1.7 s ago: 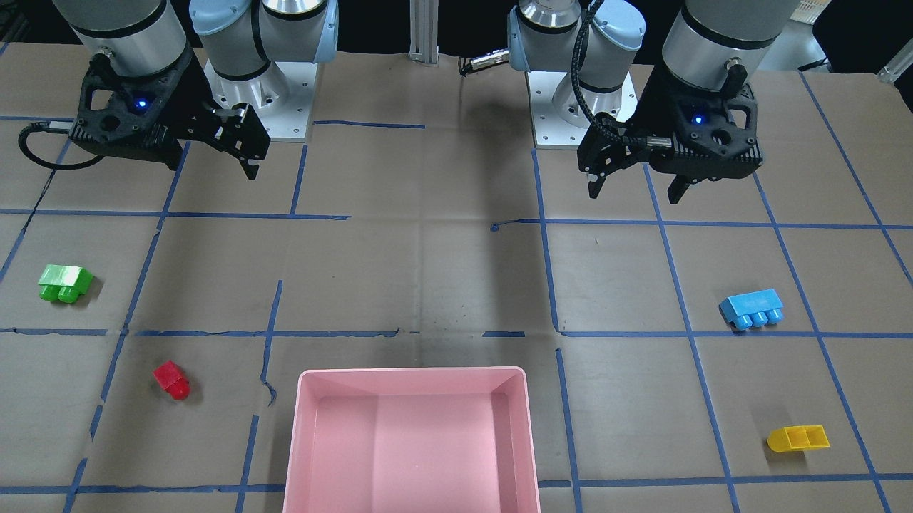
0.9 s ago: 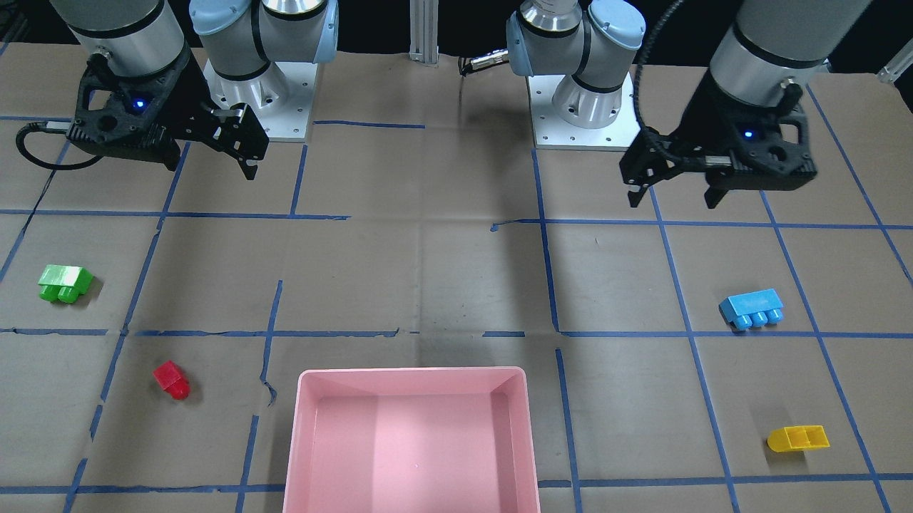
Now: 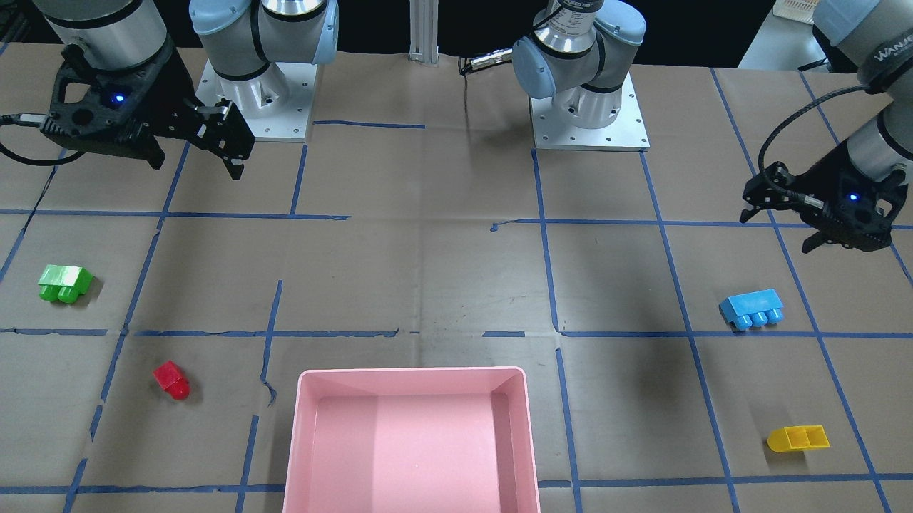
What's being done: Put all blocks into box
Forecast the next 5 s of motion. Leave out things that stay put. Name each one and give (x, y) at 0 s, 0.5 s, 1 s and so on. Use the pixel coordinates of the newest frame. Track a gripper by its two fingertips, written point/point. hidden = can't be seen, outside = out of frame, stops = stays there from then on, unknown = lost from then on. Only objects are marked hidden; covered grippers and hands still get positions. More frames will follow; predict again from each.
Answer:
green block: (66, 284) (66, 284) (66, 284) (66, 284) (66, 284) (66, 284) (66, 284) (65, 284) (60, 284) (54, 284) (31, 293)
blue block: (752, 309) (752, 309) (752, 309) (752, 309) (751, 309) (751, 309) (753, 308) (756, 307) (732, 317) (709, 326) (600, 374)
robot's left gripper: (798, 249)/(742, 222) (822, 297)/(779, 256) (796, 320)/(763, 277) (770, 322)/(742, 280) (766, 328)/(739, 287) (760, 328)/(736, 290) (756, 324)/(739, 298) (758, 315)/(756, 312) (760, 317)/(758, 315) (716, 338)/(714, 334) (622, 356)/(621, 352)
robot's right gripper: (238, 178)/(166, 167) (157, 186)/(86, 172) (24, 186)/outside outside (25, 250)/outside (65, 283)/(14, 279) (79, 290)/(32, 283) (85, 291)/(39, 284) (83, 291)/(46, 286) (69, 291)/(34, 287) (25, 307)/outside

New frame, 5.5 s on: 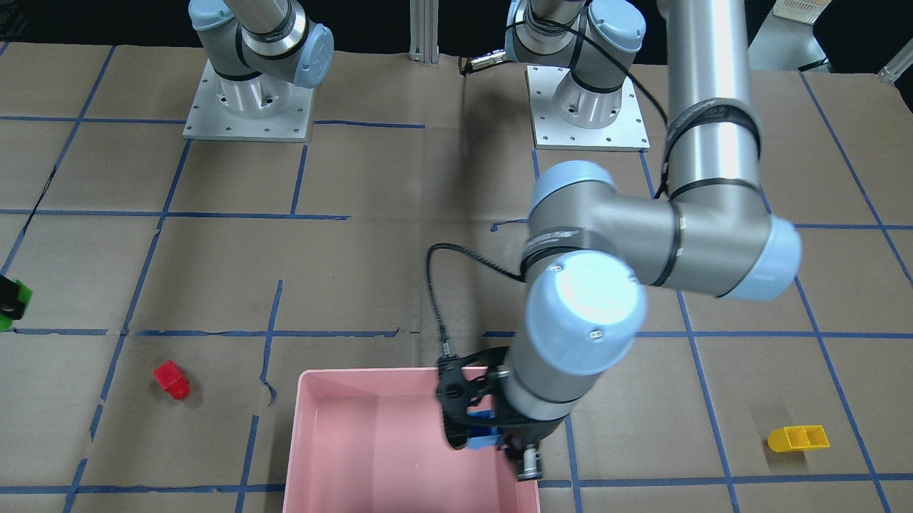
green block: (6, 304) (49, 321) (92, 338) (202, 376) (335, 422) (346, 437) (352, 445) stops
blue block: (484, 426) (468, 430) (453, 433) stops
yellow block: (797, 439) (797, 439) (797, 439) (797, 439) (797, 439) (797, 439) (797, 440) (797, 441) (740, 435) (661, 426) (582, 417)
robot's left gripper: (508, 438)/(507, 435) (462, 464)/(461, 452) (594, 484)/(570, 422) (793, 460)/(742, 398) (850, 448)/(810, 388) (841, 466)/(812, 406) (815, 468)/(793, 412) (803, 455)/(791, 425) (778, 456)/(769, 433) (687, 443)/(680, 417) (587, 427)/(578, 401)
robot's right gripper: (20, 313)/outside (87, 324)/(32, 326) (114, 333)/(60, 335) (228, 381)/(174, 381) (364, 428)/(316, 427) (381, 437)/(329, 436) (375, 424)/(307, 422) (289, 395)/(215, 392) (186, 363)/(114, 378) (177, 380)/(112, 407) (201, 384)/(143, 412)

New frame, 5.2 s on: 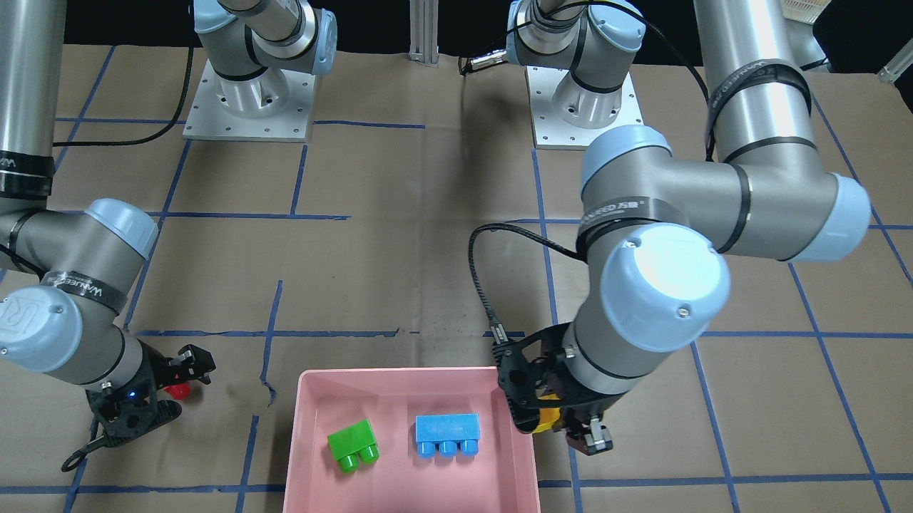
red block: (171, 379) (171, 379) (164, 384) (156, 388) (205, 403) (261, 419) (316, 441) (347, 457) hidden hidden hidden
yellow block: (552, 413) (474, 437) (471, 470) (471, 503) stops
robot's left gripper: (556, 427)/(547, 401) (487, 441)/(480, 416) (497, 429)/(476, 380) (559, 356)/(514, 301) (617, 268)/(552, 233) (650, 208)/(580, 193) (649, 195)/(580, 192) stops
robot's right gripper: (207, 379)/(152, 406) (207, 371)/(157, 395) (187, 380)/(162, 392) (177, 386)/(155, 396) (143, 401)/(116, 407) (224, 425)/(197, 425) (345, 445)/(320, 444) (370, 450)/(318, 446) (359, 433)/(292, 428) (291, 346)/(216, 344) (258, 230)/(185, 229)

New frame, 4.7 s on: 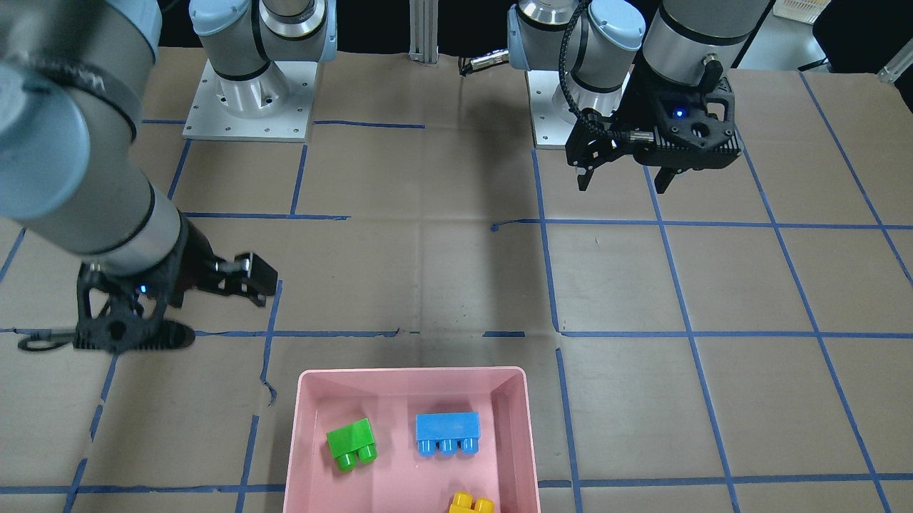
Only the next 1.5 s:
robot's right gripper: (267, 303)/(192, 303) (259, 207)/(186, 206) (251, 195)/(177, 192) (249, 195)/(175, 192)

